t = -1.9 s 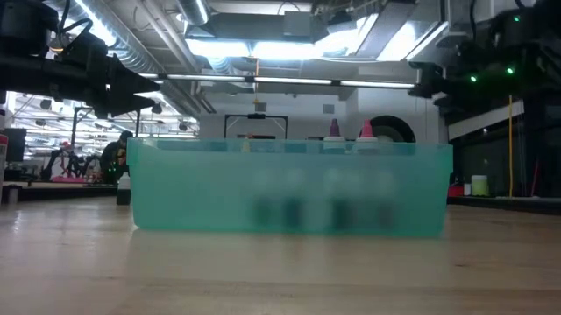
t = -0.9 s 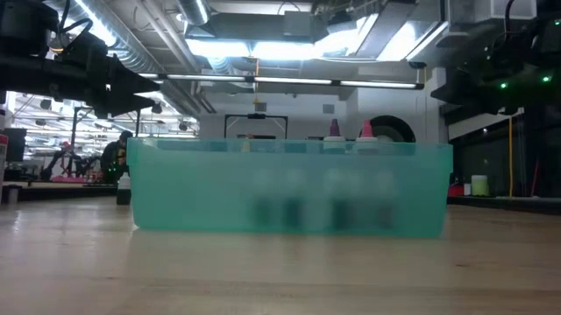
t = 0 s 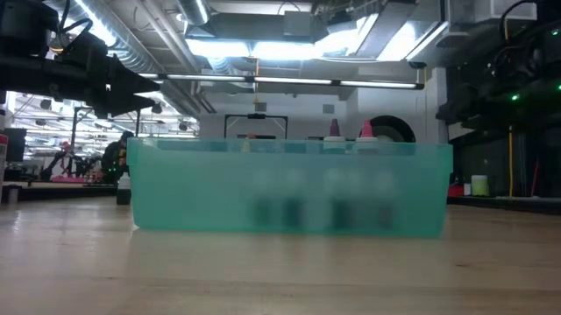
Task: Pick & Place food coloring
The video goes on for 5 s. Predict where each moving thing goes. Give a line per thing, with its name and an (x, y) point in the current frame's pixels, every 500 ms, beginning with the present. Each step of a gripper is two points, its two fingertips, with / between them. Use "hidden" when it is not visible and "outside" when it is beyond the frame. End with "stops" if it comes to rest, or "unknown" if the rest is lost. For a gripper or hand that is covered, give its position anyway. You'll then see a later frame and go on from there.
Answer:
robot's left gripper: (156, 105)/(160, 90) (156, 105)/(160, 90) (156, 104)/(160, 90) (157, 83)/(158, 64) (164, 41)/(170, 24) (184, 47)/(202, 32) (215, 71)/(235, 65) (238, 109)/(251, 108) (256, 126)/(266, 130) (263, 152)/(264, 161) (265, 157)/(267, 163)

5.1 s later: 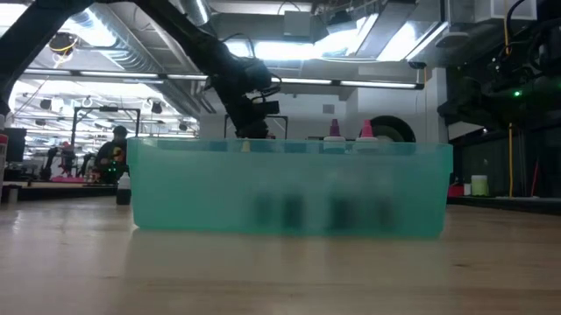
robot's left gripper: (265, 158)/(269, 162) (260, 168)/(273, 167) (259, 170)/(273, 168) (261, 170)/(272, 168) (267, 169)/(279, 168) (270, 176)/(281, 176) (277, 183)/(287, 182) (275, 182)/(285, 181) (272, 181)/(283, 180) (277, 182)/(287, 181) (277, 183)/(287, 183)

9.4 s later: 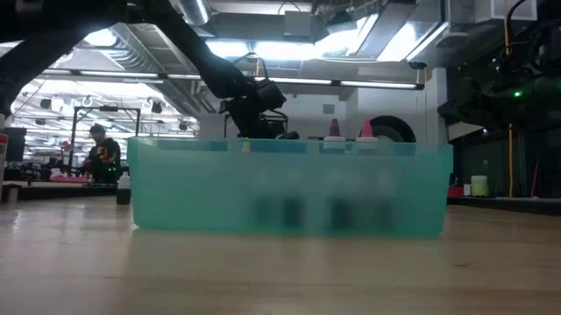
robot's left gripper: (280, 178)/(280, 178) (280, 177)/(283, 176) (280, 179)/(288, 177) (281, 180)/(289, 179) (285, 184)/(292, 183) (287, 184)/(294, 182) (286, 184)/(292, 182) (280, 187)/(287, 186) (282, 187)/(289, 186) (287, 191)/(289, 190) (287, 186)/(290, 185)

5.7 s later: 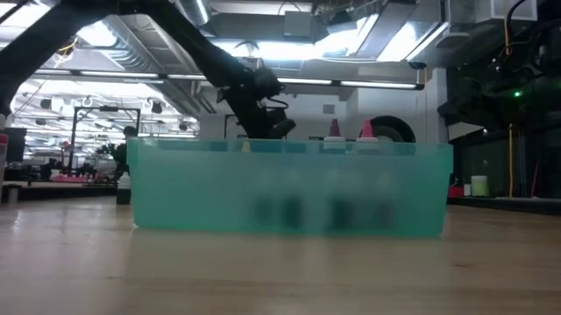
small dark food coloring bottle: hidden (269, 120) (231, 77) (220, 49) (223, 35) (254, 48) (272, 84) (256, 127) hidden (232, 200) (237, 202)
robot's left gripper: (280, 165)/(283, 164) (267, 117)/(270, 116) (230, 76)/(232, 74) (220, 48)/(222, 45) (227, 36)/(227, 32) (257, 50)/(258, 46) (277, 86)/(281, 82) (244, 133)/(249, 130) (231, 162)/(236, 161) (232, 183)/(237, 181) (236, 197)/(242, 196)

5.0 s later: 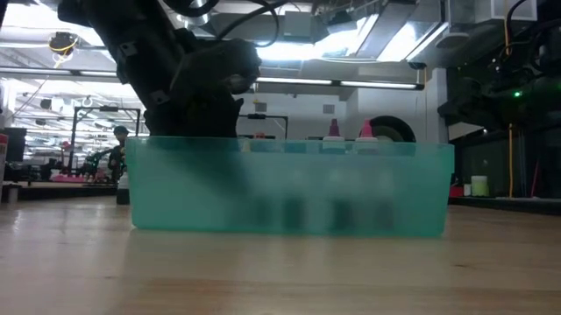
robot's left gripper: (236, 197)/(242, 196) (235, 194)/(249, 191) (245, 157)/(262, 145) (234, 80)/(248, 66) (219, 75)/(236, 67) (219, 93)/(236, 95) (222, 141)/(239, 142) (220, 171)/(236, 175) (221, 185)/(236, 188) (223, 186)/(232, 188) (223, 186)/(226, 187)

